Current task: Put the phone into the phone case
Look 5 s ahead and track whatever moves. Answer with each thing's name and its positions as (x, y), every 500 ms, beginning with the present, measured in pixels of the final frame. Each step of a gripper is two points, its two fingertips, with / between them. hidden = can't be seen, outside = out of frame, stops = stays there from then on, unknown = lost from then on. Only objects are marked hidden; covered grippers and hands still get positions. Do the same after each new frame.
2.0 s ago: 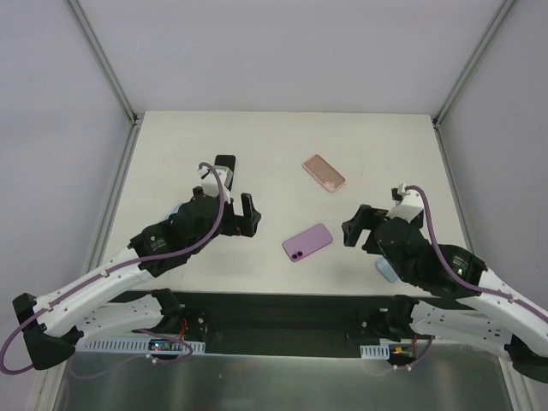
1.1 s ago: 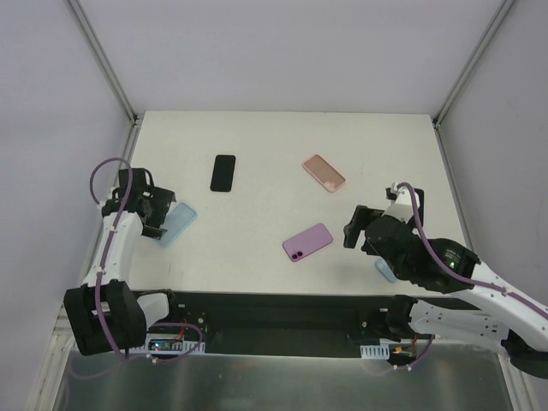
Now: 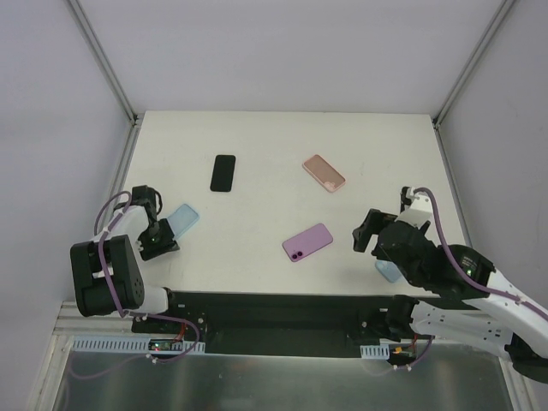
light blue phone case: (179, 224) (187, 220) (229, 227) (237, 238) stops
robot's left gripper: (175, 249)/(171, 238) (176, 232)/(176, 231) (213, 221)/(213, 221) (219, 229)/(234, 226) (181, 201)/(207, 189) (171, 221)/(198, 208) (171, 221)/(198, 208) (172, 221)/(199, 209) (172, 221)/(199, 209) (172, 221)/(199, 208) (201, 237)/(218, 224)
robot's right gripper: (356, 231)/(388, 236) (357, 232)/(389, 237) (348, 235)/(380, 234) (319, 247)/(343, 224) (317, 256)/(318, 225) (308, 256)/(297, 230) (307, 255)/(295, 230) (308, 255)/(297, 231) (309, 253)/(299, 232) (304, 251)/(298, 233) (296, 251)/(294, 232)

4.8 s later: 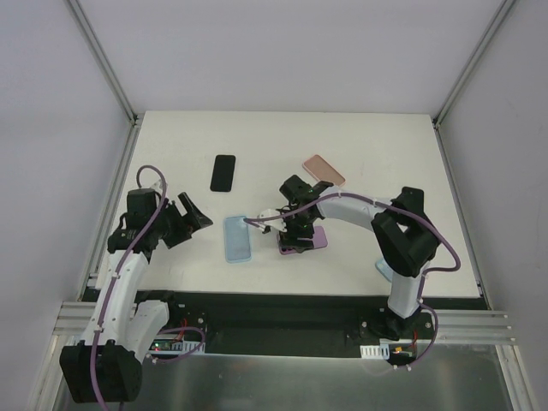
purple phone: (302, 241) (299, 243) (299, 243) (299, 242) (300, 241) (301, 240) (301, 235) (296, 221) (293, 211) (289, 212) (287, 217)
robot's left gripper: (191, 234)/(211, 221) (218, 235)/(235, 224) (238, 238)/(255, 228) (260, 229)/(275, 222) (277, 231)/(284, 227) (288, 227)/(289, 226) (286, 225)/(288, 224) (281, 212)/(282, 211) (275, 197)/(276, 195) (271, 201)/(272, 199) (263, 209)/(273, 195)
robot's right gripper: (299, 250)/(295, 232) (294, 253)/(293, 234) (294, 250)/(294, 230) (294, 251)/(294, 231) (294, 250)/(295, 230) (296, 249)/(299, 230) (298, 242)/(302, 216) (299, 233)/(309, 215) (289, 234)/(301, 216) (290, 221)/(294, 213) (291, 217)/(292, 216)

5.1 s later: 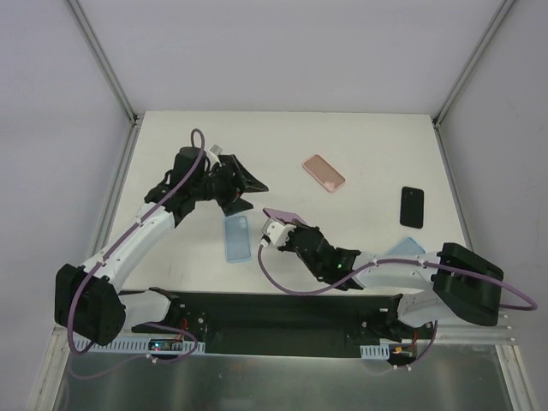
light blue phone case: (237, 238) (237, 238) (237, 238) (240, 238) (248, 241) (260, 250) stops
purple phone: (286, 218) (298, 215) (293, 240) (295, 241) (295, 241) (290, 242) (266, 244) (261, 246) stops
robot's left gripper: (253, 203)/(266, 187) (215, 213)/(230, 204) (214, 240)/(227, 234) (220, 245)/(229, 240) (243, 248)/(244, 248) (244, 244)/(252, 241) (235, 242)/(236, 242) (240, 246)/(240, 246) (242, 249)/(243, 248) (246, 247)/(247, 247) (249, 247)/(250, 247)
robot's right gripper: (292, 221)/(293, 221) (301, 222)/(302, 221) (296, 249)/(296, 248) (297, 250)/(297, 250) (299, 247)/(300, 247) (293, 249)/(293, 249) (268, 251)/(269, 251) (261, 254)/(262, 254) stops

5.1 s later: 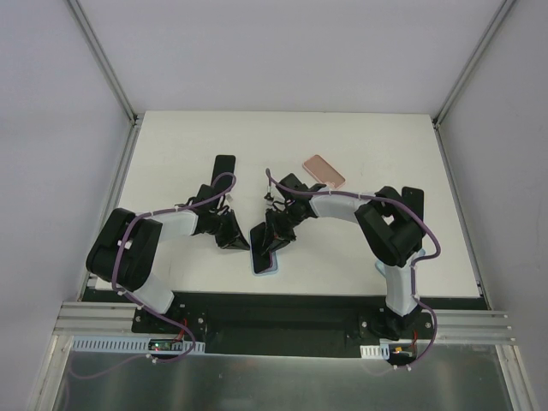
robot's left gripper: (249, 247)/(250, 247) (253, 249)/(253, 248) (252, 250)/(253, 249) (249, 250)/(252, 247) (254, 255)/(255, 255) (253, 257)/(254, 257) (254, 259)/(254, 258) (252, 259)/(256, 258) (247, 244)/(266, 237) (250, 243)/(271, 239) (255, 247)/(269, 244)
robot's right gripper: (263, 253)/(263, 253) (261, 252)/(266, 254) (269, 248)/(277, 250) (280, 247)/(285, 248) (280, 258)/(283, 258) (278, 261)/(279, 261) (277, 261)/(279, 261) (278, 261)/(282, 262) (279, 256)/(290, 257) (286, 255)/(287, 255) (285, 259)/(285, 259)

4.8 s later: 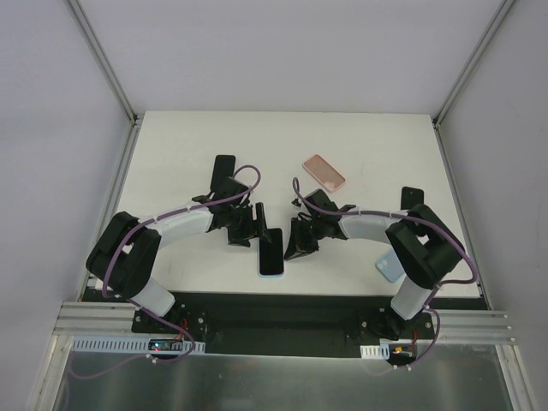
robot's left gripper: (251, 244)/(270, 240) (259, 253)/(269, 250) (260, 253)/(268, 251) (260, 255)/(266, 253) stops
robot's right gripper: (285, 258)/(286, 258) (283, 258)/(285, 258) (290, 250)/(303, 251) (284, 252)/(298, 253) (278, 253)/(291, 255) (270, 251)/(285, 253) (272, 251)/(279, 256) (277, 254)/(278, 255) (276, 255)/(280, 258) (274, 260)/(279, 264) (276, 267)/(277, 269)

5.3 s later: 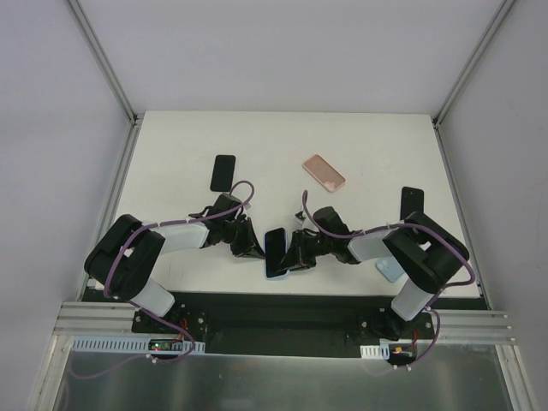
light blue phone case: (277, 253) (277, 253) (277, 231) (276, 235) (275, 245) (275, 251) (276, 253) (278, 245) (281, 234) (280, 218) (279, 211)
purple phone: (276, 253) (277, 252) (277, 231) (276, 235) (275, 245) (275, 251) (276, 253) (278, 245) (281, 234) (280, 217) (279, 210)
robot's left gripper: (264, 255)/(265, 255) (255, 254)/(265, 249) (260, 238)/(269, 236) (270, 234)/(270, 234) (270, 241)/(270, 241) (270, 246)/(270, 246) (272, 247)/(272, 248) (272, 248)/(273, 249) (276, 230)/(278, 230) (276, 203)/(277, 202) (274, 209)/(277, 207)
robot's right gripper: (278, 269)/(279, 270) (280, 269)/(281, 269) (281, 252)/(282, 252) (279, 260)/(280, 260) (277, 247)/(284, 242) (281, 232)/(285, 229) (285, 232)/(287, 232) (287, 234)/(288, 233) (309, 228)/(330, 220) (330, 230)/(356, 226) (333, 233)/(359, 229)

